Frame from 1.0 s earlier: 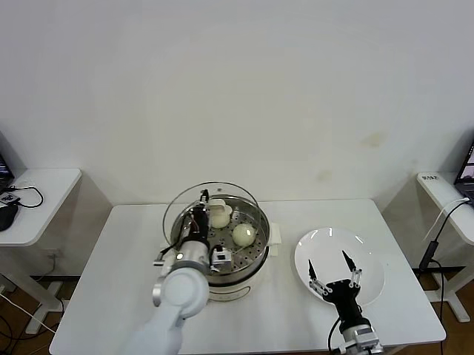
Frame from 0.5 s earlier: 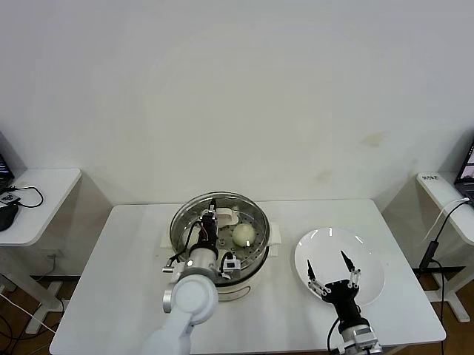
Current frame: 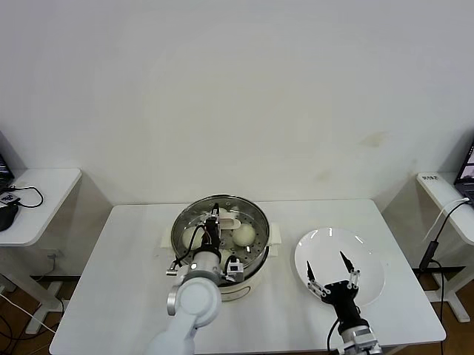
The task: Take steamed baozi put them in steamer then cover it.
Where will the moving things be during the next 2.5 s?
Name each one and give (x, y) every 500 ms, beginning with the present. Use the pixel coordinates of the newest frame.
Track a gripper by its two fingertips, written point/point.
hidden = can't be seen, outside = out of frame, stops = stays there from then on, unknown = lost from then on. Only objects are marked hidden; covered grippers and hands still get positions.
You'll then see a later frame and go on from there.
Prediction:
robot's left gripper: (219, 206)/(219, 208) (218, 204)/(219, 209) (217, 202)/(221, 221) (203, 214)/(216, 238) (140, 239)/(177, 250) (109, 294)/(147, 293)
robot's right gripper: (342, 253)/(310, 260) (341, 253)/(309, 260) (339, 254)/(307, 262) (342, 257)/(310, 265) (345, 267)/(313, 277) (342, 285)/(312, 296)

